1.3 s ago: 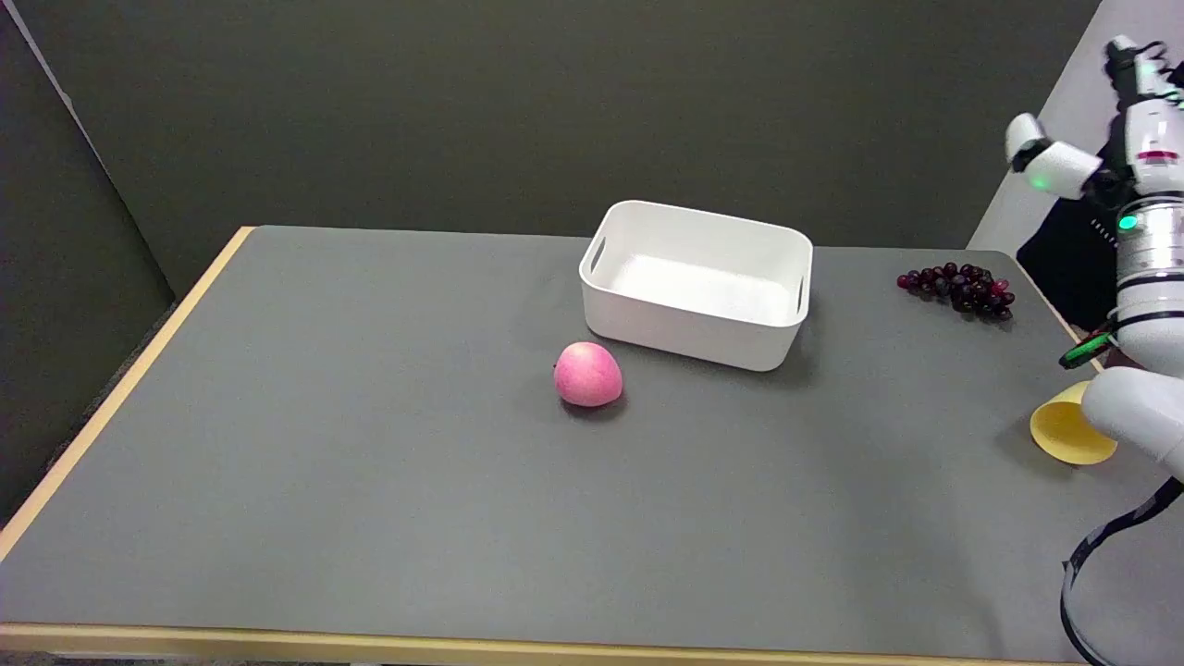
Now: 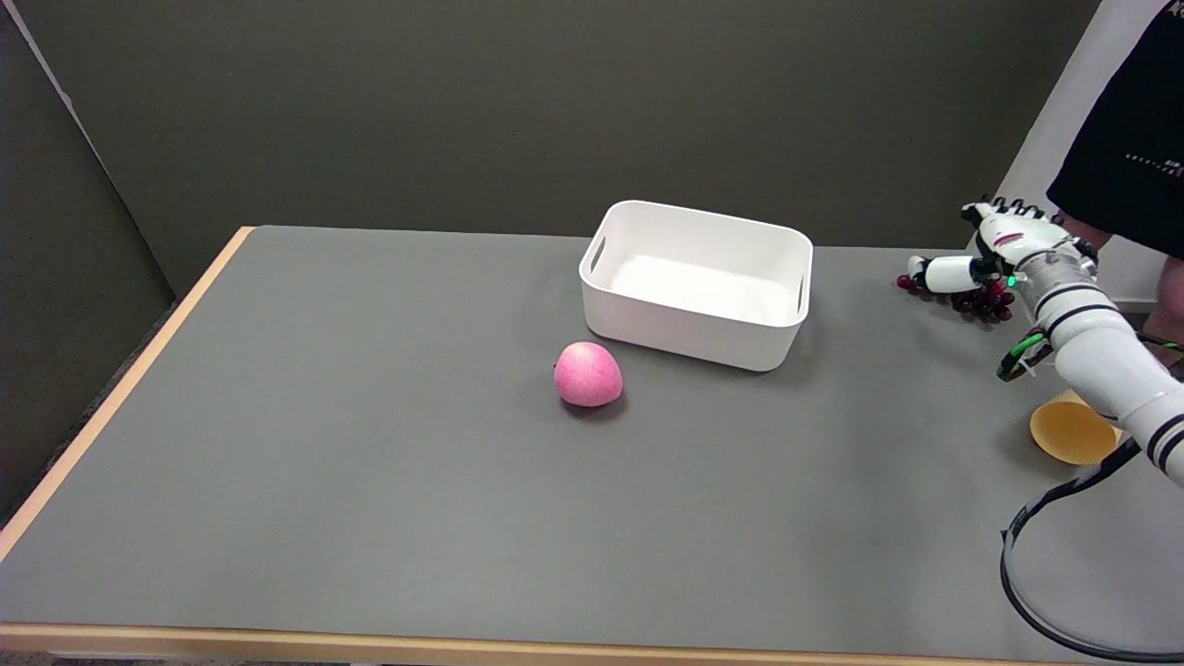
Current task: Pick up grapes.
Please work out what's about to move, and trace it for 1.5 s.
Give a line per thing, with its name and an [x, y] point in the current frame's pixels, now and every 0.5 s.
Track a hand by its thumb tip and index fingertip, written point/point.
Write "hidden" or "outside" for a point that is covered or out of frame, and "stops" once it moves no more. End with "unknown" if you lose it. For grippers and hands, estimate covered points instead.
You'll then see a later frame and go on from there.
white five-fingered robot hand: [914, 265]/[968, 211] [914, 278]/[966, 227] [916, 293]/[963, 245] [926, 314]/[957, 268]

